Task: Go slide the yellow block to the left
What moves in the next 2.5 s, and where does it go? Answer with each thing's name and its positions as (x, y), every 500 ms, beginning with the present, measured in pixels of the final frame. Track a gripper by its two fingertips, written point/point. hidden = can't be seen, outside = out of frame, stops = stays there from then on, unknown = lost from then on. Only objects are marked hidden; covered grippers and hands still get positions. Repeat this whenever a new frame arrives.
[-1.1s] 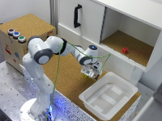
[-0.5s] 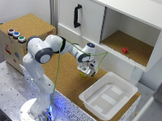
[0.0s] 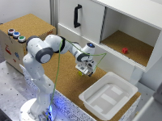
yellow block: (80, 73) (79, 72) (77, 72) hidden hidden hidden
gripper: (84, 71)/(84, 71) (83, 70)/(83, 70) (80, 69)/(80, 69) (78, 69)/(78, 69) (75, 67)/(75, 67) (72, 66)/(72, 66)

